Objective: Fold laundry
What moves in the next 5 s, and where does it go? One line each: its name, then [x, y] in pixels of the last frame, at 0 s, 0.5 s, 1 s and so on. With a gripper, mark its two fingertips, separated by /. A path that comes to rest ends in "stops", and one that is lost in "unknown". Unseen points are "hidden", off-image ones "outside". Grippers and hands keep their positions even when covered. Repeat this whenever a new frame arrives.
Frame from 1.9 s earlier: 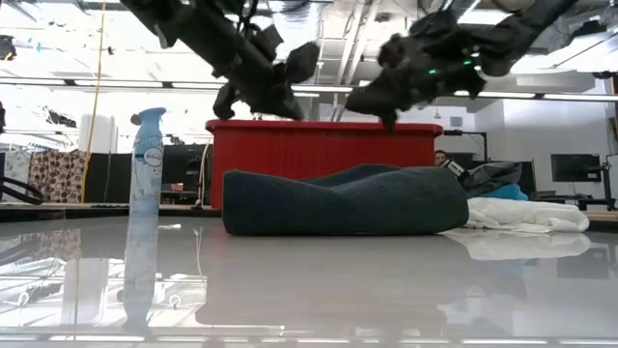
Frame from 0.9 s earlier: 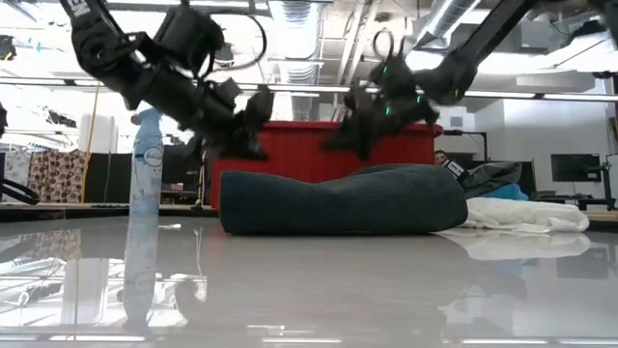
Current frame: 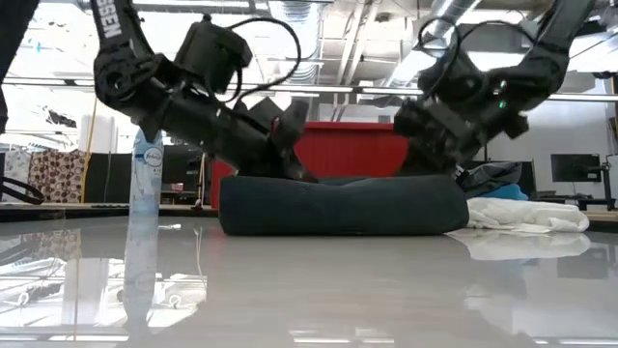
folded dark jeans: [344, 205] [349, 205] [352, 204] [354, 203] [354, 203] [354, 203] [354, 203] [355, 204] [375, 206] [435, 206] [450, 206]
robot's left gripper: [318, 187]/[318, 187] [327, 163]/[327, 163] [334, 136]/[334, 136] [333, 210]/[333, 210] [334, 90]/[334, 90] [357, 56]/[358, 52] [376, 125]/[386, 113] [356, 161]/[357, 160] [365, 219]/[365, 219] [451, 163]/[451, 163] [401, 74]/[406, 67]
robot's right gripper: [383, 194]/[383, 195] [386, 194]/[386, 195] [394, 149]/[393, 151] [404, 235]/[404, 236] [384, 89]/[384, 92] [437, 107]/[439, 115] [451, 111]/[462, 128] [449, 122]/[456, 136] [443, 92]/[447, 106] [446, 92]/[451, 104] [464, 140]/[475, 147]

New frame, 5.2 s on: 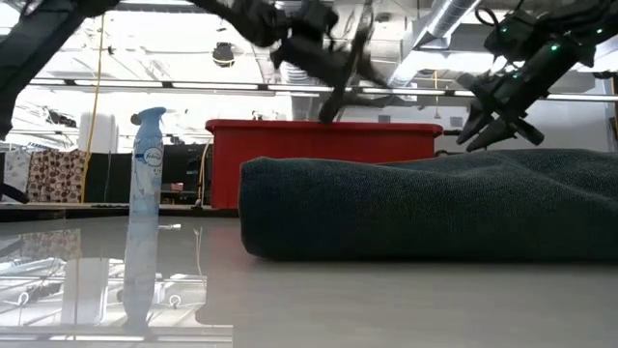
red plastic bin: [323, 166] [323, 166] [323, 166] [323, 166] [323, 166] [323, 166] [321, 159] [316, 161] [311, 153] [292, 126] [298, 143]
robot's left gripper: [385, 104]/[393, 89] [375, 170]/[389, 148] [394, 188]/[412, 167] [404, 203]/[423, 182] [406, 208]/[425, 187] [387, 180]/[405, 155] [309, 159]/[328, 143] [291, 154]/[310, 135] [265, 144]/[284, 127] [264, 87]/[278, 64] [264, 120]/[282, 100]
robot's right gripper: [456, 143]/[467, 150] [454, 124]/[464, 130] [455, 137]/[466, 141] [471, 153]/[482, 155] [478, 169]/[490, 170] [498, 224]/[510, 222] [439, 217]/[450, 216] [383, 223]/[391, 223] [360, 191]/[367, 193] [385, 136]/[390, 142] [363, 164]/[372, 166]

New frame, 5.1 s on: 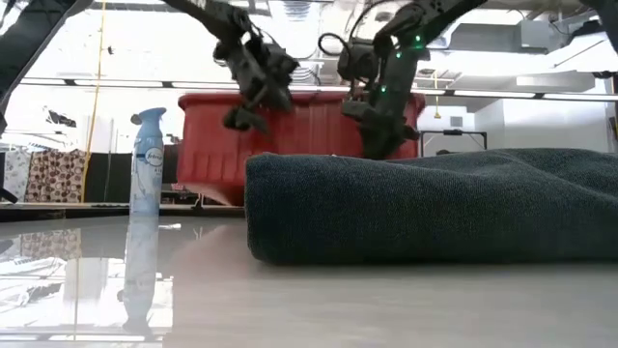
folded dark jeans: [454, 207] [454, 207] [454, 207] [458, 207] [469, 206] [480, 206] [508, 206] [502, 210] stops
stack of white, blue and gray clothes: hidden hidden hidden hidden hidden [350, 194] [351, 194] [351, 194] [351, 194] [351, 194] [309, 194]
red plastic bin: [300, 149] [311, 160] [314, 165] stops
robot's left gripper: [272, 133]/[290, 112] [288, 137]/[303, 110] [291, 89]/[302, 59] [276, 24]/outside [282, 23]/outside outside outside [258, 30]/outside [289, 100]/[305, 68] [274, 126]/[291, 97] [270, 125]/[289, 95]
robot's right gripper: [365, 169]/[373, 171] [379, 185]/[388, 187] [380, 159]/[387, 162] [408, 125]/[412, 130] [421, 62]/[417, 80] [457, 154]/[453, 168] [554, 224]/[562, 223] [462, 139]/[472, 145] [424, 153]/[435, 156] [427, 222]/[438, 222] [360, 221]/[367, 222]

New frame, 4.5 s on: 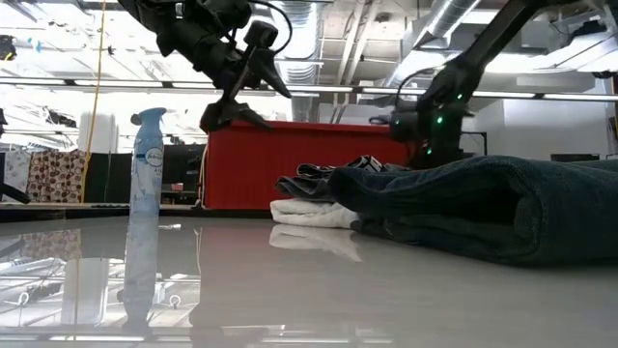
folded dark jeans: [502, 210] [502, 210] [502, 210] [498, 209] [489, 208] [480, 207] [472, 206] stops
stack of white, blue and gray clothes: [351, 194] [309, 194] [267, 193] [259, 193] [258, 194] [255, 194] [255, 194] [255, 194] [255, 193] [226, 191] [210, 191]
robot's left gripper: [274, 126]/[291, 97] [270, 125]/[289, 95] [258, 108]/[276, 79] [254, 91]/[270, 62] [248, 92]/[266, 61] [224, 112]/[246, 86] [209, 109]/[231, 80] [205, 93]/[229, 60] [180, 66]/[206, 31] [144, 69]/[175, 39] [145, 44]/[170, 8]
robot's right gripper: [427, 222]/[438, 222] [360, 221]/[367, 222] [368, 142]/[372, 146] [476, 136]/[475, 145] [458, 224]/[464, 225] [444, 216]/[454, 219] [388, 136]/[395, 142] [314, 179]/[322, 182] [325, 218]/[331, 219] [292, 159]/[297, 168] [378, 62]/[382, 71]

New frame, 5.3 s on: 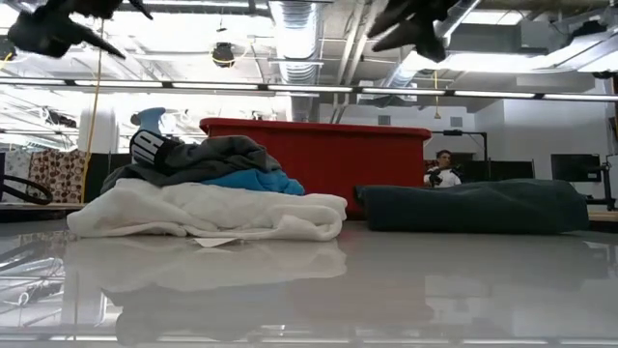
robot's left gripper: [129, 54]/[154, 18] [114, 104]/[148, 74] [112, 98]/[138, 64] [124, 133]/[154, 89] [118, 147]/[149, 106] [108, 180]/[144, 144] [109, 212]/[146, 176] [123, 222]/[161, 187] [141, 224]/[177, 188] [145, 229]/[180, 195] [133, 237]/[168, 206]
robot's right gripper: [366, 38]/[372, 51] [344, 72]/[349, 85] [385, 104]/[398, 121] [362, 111]/[382, 142] [318, 131]/[342, 173] [304, 162]/[334, 204] [320, 186]/[352, 220] [327, 196]/[361, 226] [309, 189]/[344, 216] [284, 204]/[321, 233] [295, 210]/[331, 238]

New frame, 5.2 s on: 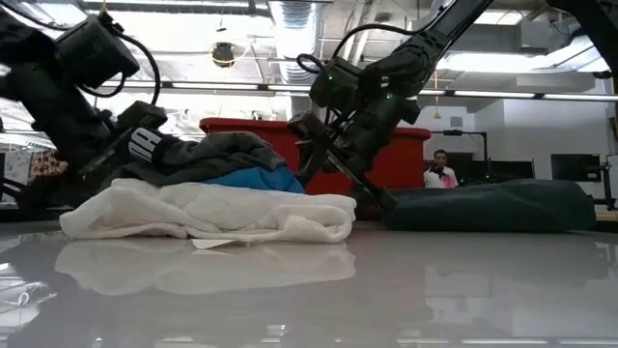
stack of white, blue and gray clothes: [210, 191] [211, 191] [211, 190] [209, 189] [261, 176] [295, 140] [364, 115] [421, 127] [471, 148] [467, 163] [473, 166]
robot's left gripper: [107, 236]/[145, 211] [132, 230]/[169, 204] [147, 239]/[179, 215] [183, 219]/[185, 217] [232, 168]/[234, 166] [258, 135]/[259, 133] [312, 105]/[313, 103] [364, 96]/[365, 94] [409, 124]/[410, 122] [394, 152]/[398, 145] [380, 164]/[391, 150]
robot's right gripper: [296, 210]/[332, 238] [294, 208]/[329, 237] [290, 213]/[323, 238] [295, 230]/[301, 234] [311, 203]/[316, 205] [337, 164]/[341, 166] [378, 141]/[382, 143] [437, 125]/[440, 125] [492, 152]/[495, 152] [486, 173]/[493, 172] [490, 174]/[498, 173]

